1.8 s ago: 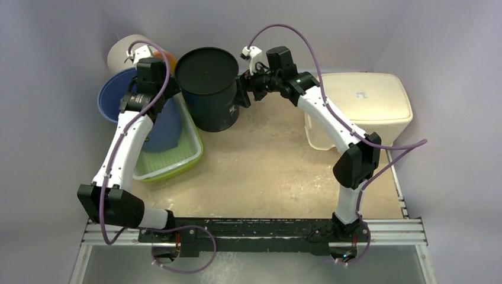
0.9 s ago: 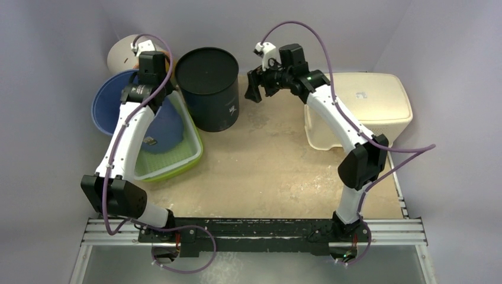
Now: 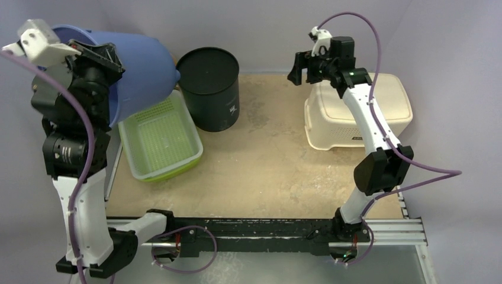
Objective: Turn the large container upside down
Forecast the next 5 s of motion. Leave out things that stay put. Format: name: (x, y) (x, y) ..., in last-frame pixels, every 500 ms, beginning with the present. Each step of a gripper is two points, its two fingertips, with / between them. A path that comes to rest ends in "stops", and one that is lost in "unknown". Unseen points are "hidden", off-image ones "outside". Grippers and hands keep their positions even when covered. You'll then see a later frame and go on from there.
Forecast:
blue bucket: (111, 76) (206, 43) (262, 39) (282, 92) (283, 122) (268, 131) (256, 126) (258, 130) (256, 147) (243, 168) (240, 172)
white perforated basket: (161, 134) (161, 134) (161, 134) (161, 134) (161, 134) (161, 134) (161, 134) (161, 134) (145, 128) (136, 133) (140, 134)
green tub: (162, 141) (162, 141) (162, 141) (162, 141) (162, 141) (162, 141) (162, 141) (162, 141) (156, 140) (151, 143) (151, 142)
robot's left gripper: (112, 43)/(113, 42) (177, 17)/(177, 16) (208, 20)/(208, 19) (244, 70)/(244, 69) (251, 106)/(251, 106) (236, 128)/(236, 128) (217, 132)/(216, 132) (219, 129)/(219, 128) (211, 162)/(215, 158) (203, 176)/(211, 171) (203, 163)/(210, 160)
robot's right gripper: (289, 76)/(306, 72) (316, 58)/(335, 57) (334, 50)/(353, 52) (339, 48)/(358, 49) (343, 44)/(361, 46) (339, 49)/(355, 52) (335, 57)/(351, 60) (333, 64)/(348, 67) (333, 62)/(348, 65) (331, 65)/(346, 68) (315, 69)/(330, 71)

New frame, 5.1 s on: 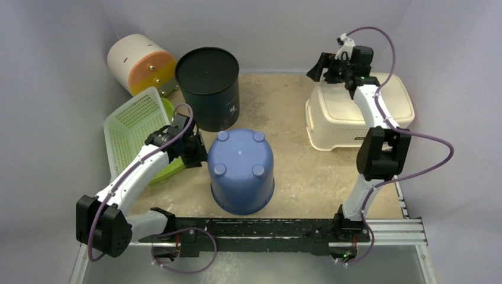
blue bucket: (241, 171) (241, 171) (246, 168) (260, 159) (267, 155) (267, 155) (273, 150) (284, 137) (287, 129) stops
robot's left gripper: (203, 164)/(210, 162) (198, 181)/(200, 180) (214, 190)/(217, 190) (230, 169)/(233, 168) (233, 132)/(235, 131) (225, 167)/(227, 166) (239, 177)/(241, 176) (258, 145)/(260, 144) (248, 133)/(250, 132) (224, 140)/(228, 138) (213, 143)/(218, 141)
robot's right gripper: (307, 73)/(322, 74) (292, 82)/(307, 82) (293, 80)/(307, 80) (293, 70)/(308, 69) (296, 70)/(312, 68) (290, 79)/(305, 76) (290, 81)/(304, 78) (290, 79)/(305, 76) (298, 81)/(315, 73) (285, 121)/(294, 110) (266, 154)/(274, 145)

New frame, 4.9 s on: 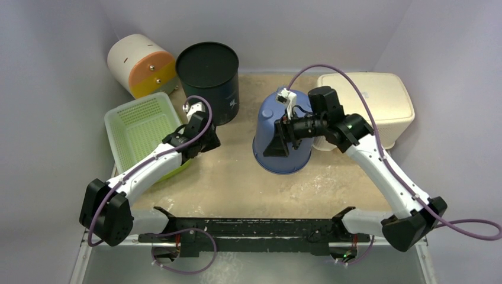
blue bucket: (285, 130) (285, 130) (280, 105) (277, 77) (278, 71) stops
white perforated basket: (147, 136) (147, 136) (147, 136) (147, 136) (147, 136) (146, 135) (149, 133) (162, 128) (172, 122) (178, 109) (202, 84)
black bin: (209, 82) (209, 82) (209, 82) (209, 82) (209, 82) (209, 82) (209, 82) (212, 82) (221, 80) (224, 79) (225, 78)
robot's left gripper: (214, 143)/(218, 141) (212, 143)/(217, 141) (207, 142)/(212, 140) (199, 142)/(206, 139) (187, 142)/(194, 139) (182, 144)/(188, 141) (184, 144)/(185, 144) (183, 116)/(185, 115) (179, 103)/(181, 102) (154, 90)/(156, 89) (185, 69)/(186, 68)
robot's right gripper: (264, 153)/(271, 143) (284, 164)/(301, 160) (281, 125)/(301, 124) (286, 85)/(305, 86) (287, 86)/(308, 86) (284, 103)/(304, 102) (285, 104)/(305, 103) (287, 104)/(307, 102) (290, 102)/(310, 100) (293, 100)/(314, 98) (307, 89)/(328, 89)

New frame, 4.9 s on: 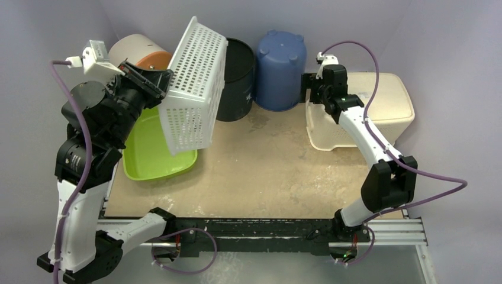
white perforated basket: (193, 86) (229, 78) (254, 118) (267, 154) (270, 156) (267, 155) (266, 158) (279, 175) stops
robot's left gripper: (172, 71)/(173, 70) (200, 61)/(201, 61) (227, 95)/(228, 95) (236, 135)/(237, 134) (228, 142)/(229, 142) (220, 141)/(226, 139) (212, 147)/(216, 146) (247, 155)/(250, 156) (233, 142)/(244, 143) (187, 148)/(197, 146) (185, 143)/(196, 141)
robot's right gripper: (300, 93)/(321, 92) (317, 77)/(339, 80) (318, 76)/(340, 79) (319, 76)/(341, 78) (320, 76)/(342, 79) (320, 78)/(342, 81) (320, 79)/(341, 82) (320, 79)/(341, 82) (318, 82)/(339, 85) stops

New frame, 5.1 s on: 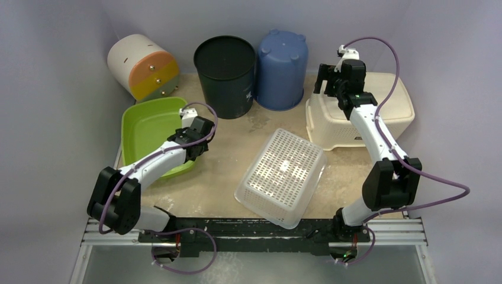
green tub: (158, 139) (158, 140) (180, 118) (206, 128) (206, 127) (198, 126) (189, 122) (189, 128) (183, 139) stops
robot's left gripper: (187, 148)/(198, 145) (194, 151)/(195, 151) (210, 116)/(211, 115) (220, 120)/(221, 120) (213, 127)/(213, 127) (196, 132)/(196, 131) (189, 131)/(189, 130) (178, 168)/(180, 157) (170, 181)/(178, 168) (173, 136)/(188, 128) (181, 124)/(196, 118)
robot's right gripper: (316, 83)/(337, 85) (316, 83)/(337, 86) (315, 84)/(336, 86) (314, 84)/(335, 86) (313, 87)/(333, 89) (312, 85)/(332, 87) (312, 86)/(332, 88) (310, 90)/(330, 93) (309, 91)/(328, 93) (272, 93)/(293, 88) (253, 101)/(273, 94)

